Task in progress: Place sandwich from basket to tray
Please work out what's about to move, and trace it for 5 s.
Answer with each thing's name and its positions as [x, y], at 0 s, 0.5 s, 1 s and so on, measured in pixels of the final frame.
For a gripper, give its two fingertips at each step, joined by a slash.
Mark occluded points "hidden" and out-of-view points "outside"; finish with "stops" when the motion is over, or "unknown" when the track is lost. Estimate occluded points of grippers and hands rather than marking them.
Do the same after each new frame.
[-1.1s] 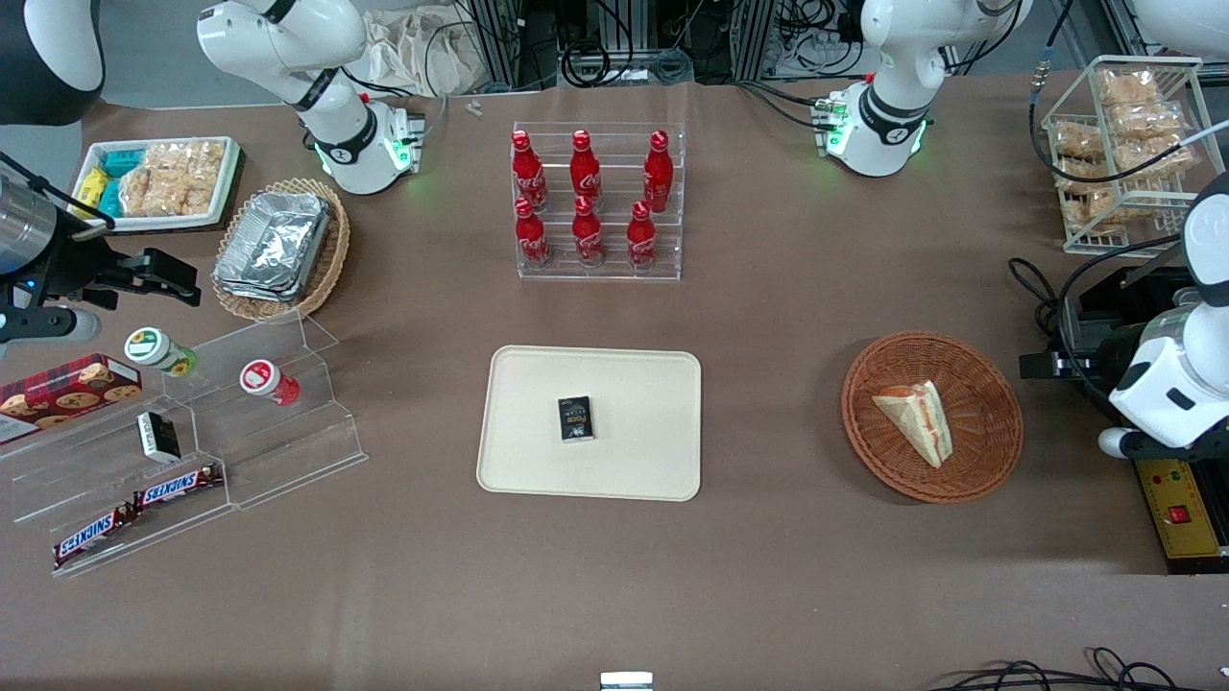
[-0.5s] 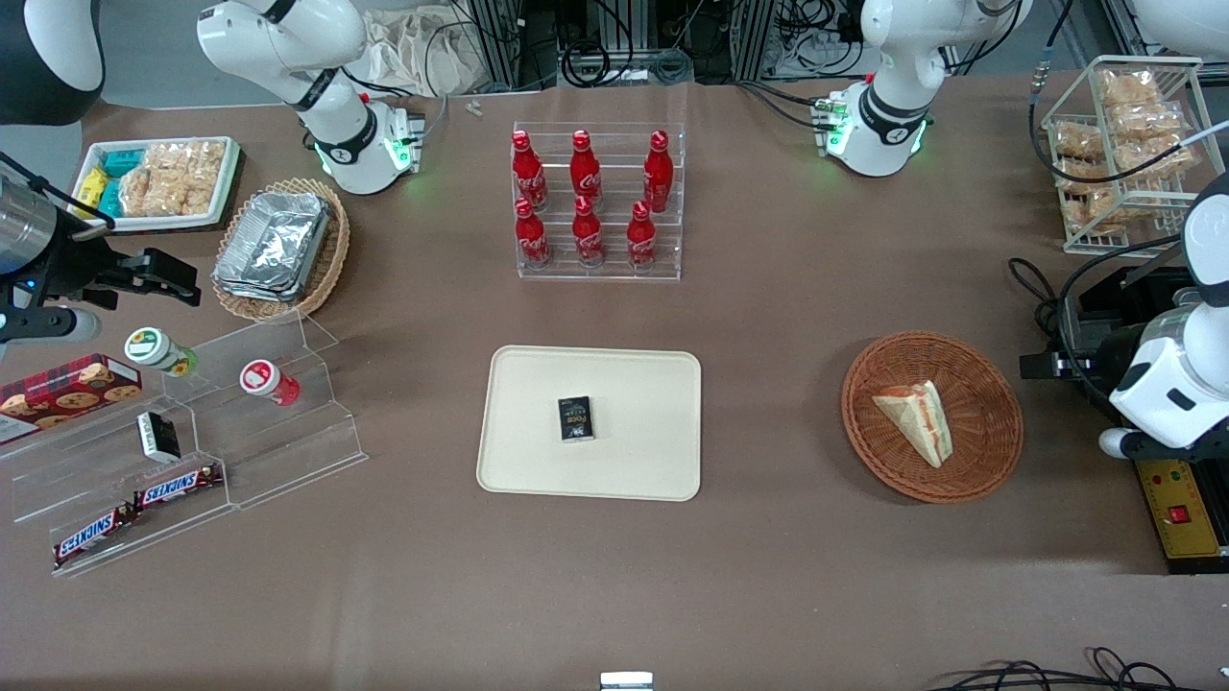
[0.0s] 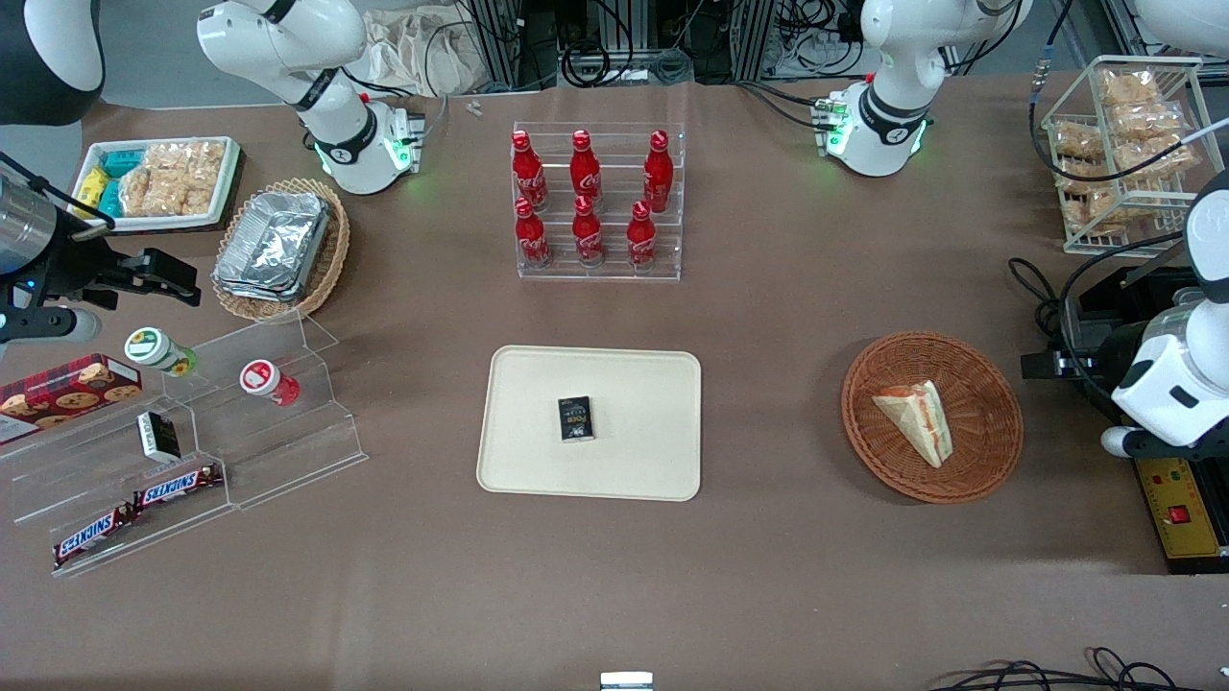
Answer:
wrapped triangular sandwich: [918, 418] [918, 418] [918, 418] [918, 418] [918, 418] [918, 418] [918, 418] [918, 418] [926, 413] [941, 402] [888, 383]
gripper: [1024, 379]/[1097, 376] [1008, 377]/[1079, 375] [957, 392]/[1021, 392] [924, 401]/[983, 397] [916, 420]/[967, 400] [910, 425]/[953, 398] [906, 430]/[945, 401] [906, 428]/[935, 405] [916, 419]/[925, 411] [943, 405]/[952, 398] [896, 376]/[908, 371]

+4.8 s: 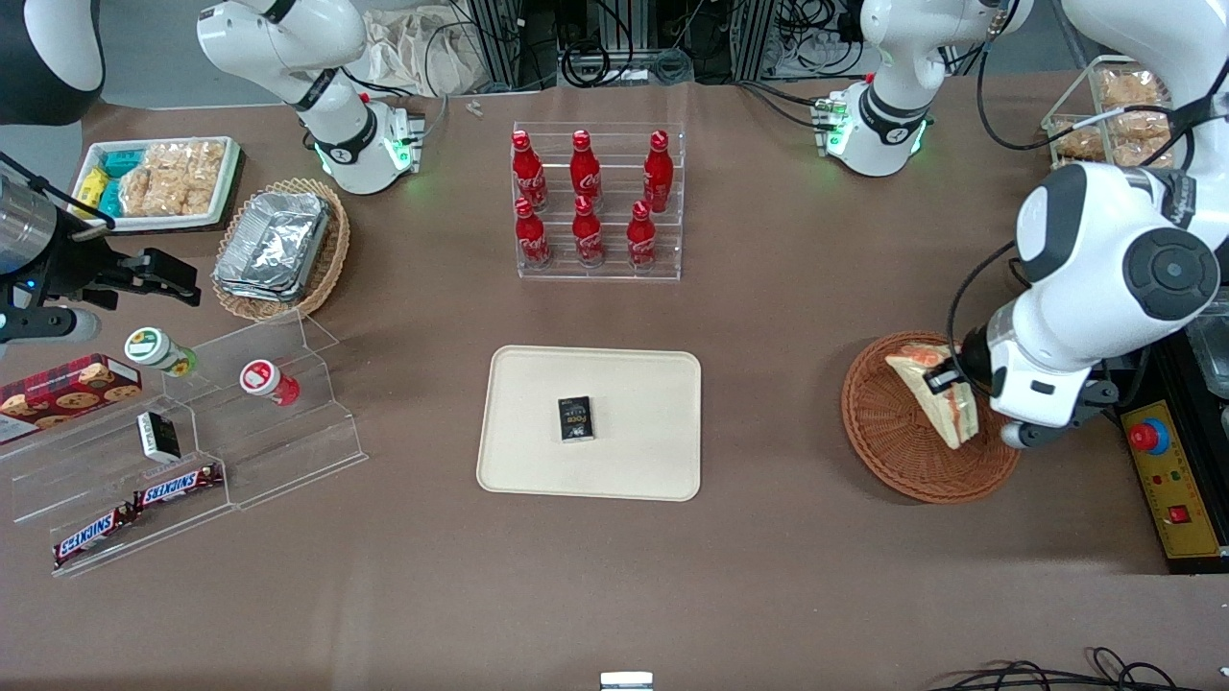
wrapped triangular sandwich: [937, 390] [833, 379] [735, 398] [690, 413] [676, 424] [665, 424] stops
gripper: [937, 389]/[948, 383] [831, 367]/[843, 365] [732, 382]/[741, 382] [688, 399]/[698, 400] [677, 414]/[687, 415] [654, 411]/[685, 415] [653, 420]/[706, 422] [727, 422]/[786, 422] [822, 386]/[888, 389] [920, 351]/[993, 353] [971, 342]/[1046, 339]

